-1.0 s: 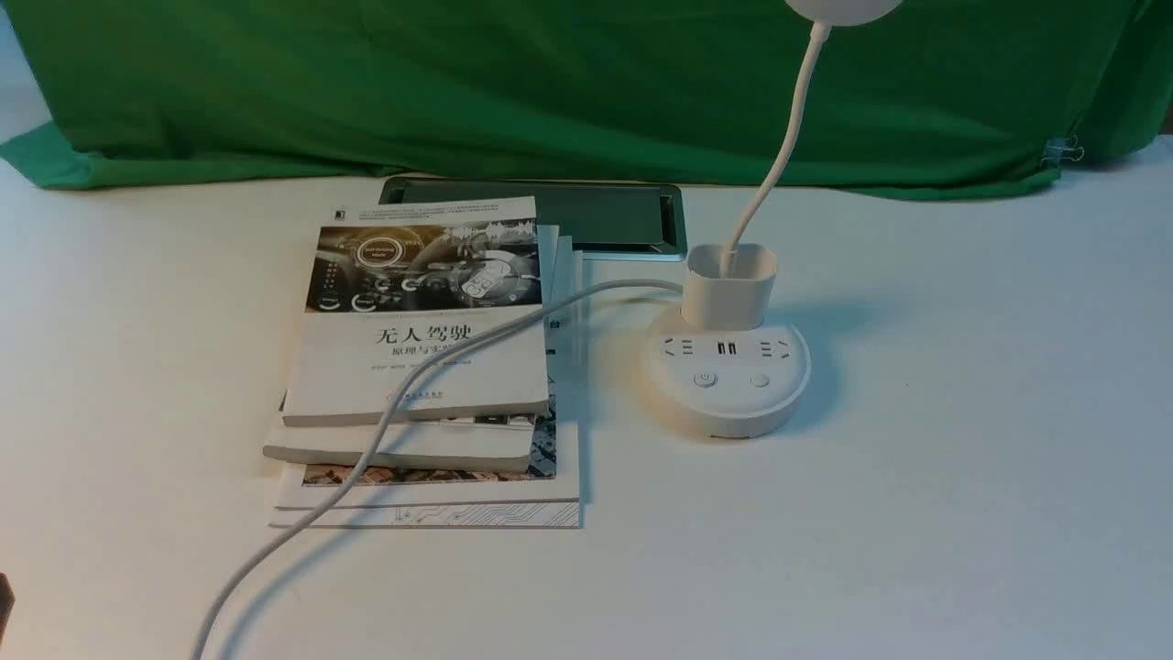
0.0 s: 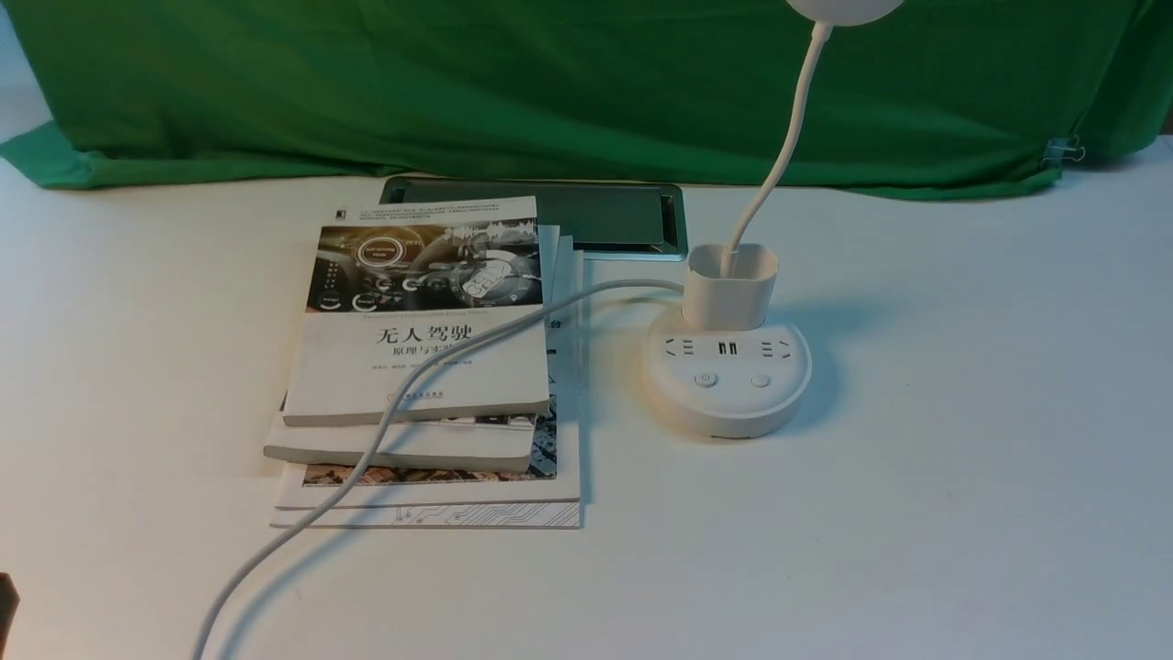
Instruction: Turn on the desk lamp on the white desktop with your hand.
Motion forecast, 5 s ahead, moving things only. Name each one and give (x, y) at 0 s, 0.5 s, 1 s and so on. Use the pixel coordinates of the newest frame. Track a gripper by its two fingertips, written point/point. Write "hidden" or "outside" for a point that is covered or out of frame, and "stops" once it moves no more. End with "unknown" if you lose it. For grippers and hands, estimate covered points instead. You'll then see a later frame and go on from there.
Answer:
robot's right gripper: outside outside outside outside (832, 328)/(835, 325) (758, 367)/(762, 364) (764, 358)/(768, 355) (760, 370)/(764, 367) (764, 370)/(768, 368) (890, 260)/(899, 254) (1154, 362)/(1171, 354)

